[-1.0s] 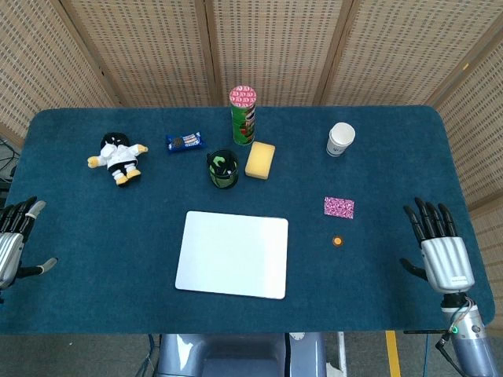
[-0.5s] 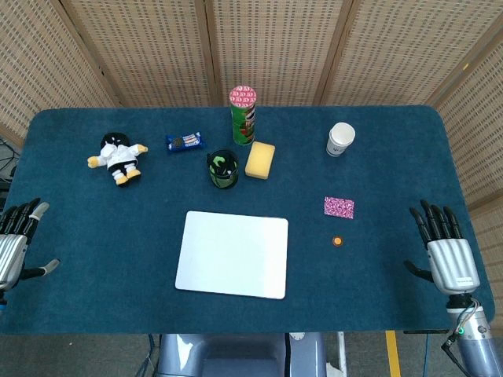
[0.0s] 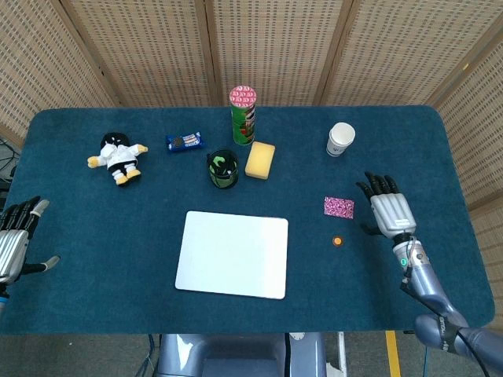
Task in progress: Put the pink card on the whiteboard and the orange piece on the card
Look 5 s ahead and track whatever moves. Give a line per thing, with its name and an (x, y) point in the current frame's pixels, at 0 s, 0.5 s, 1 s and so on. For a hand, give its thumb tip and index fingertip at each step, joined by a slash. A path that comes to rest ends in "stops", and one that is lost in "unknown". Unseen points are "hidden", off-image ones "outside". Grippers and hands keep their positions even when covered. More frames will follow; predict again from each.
pink patterned card: (339, 207) (339, 207) (339, 207) (339, 208) (337, 210) (324, 215) (285, 228) (261, 245) (257, 254) stops
right robot hand: (362, 225)/(357, 183) (347, 225)/(345, 183) (342, 220)/(340, 189) (342, 218)/(341, 195) (342, 218)/(342, 199) (330, 223)/(330, 204) (291, 237)/(290, 215) (269, 252)/(262, 225) (282, 254)/(267, 214) (307, 254)/(297, 220) (324, 254)/(315, 224)

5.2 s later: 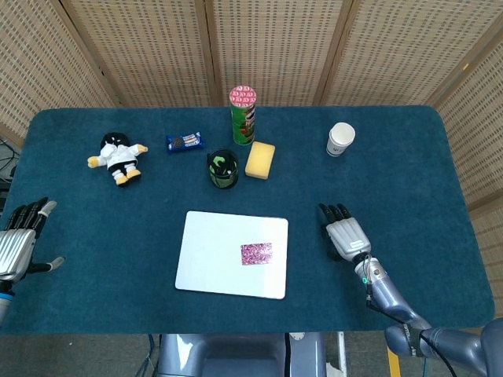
round orange piece: hidden (337, 241) (337, 241) (337, 241) (337, 241) (314, 240) (286, 241) (266, 247) (260, 252) (259, 258) (259, 258)
right robot hand: (330, 254)/(322, 226) (337, 248)/(330, 228) (340, 247)/(335, 230) (340, 247)/(336, 232) (340, 247)/(336, 234) (317, 246)/(312, 233) (290, 247)/(283, 233) (271, 254)/(263, 239) (265, 259)/(257, 242) (263, 265)/(252, 242) (279, 262)/(267, 228)

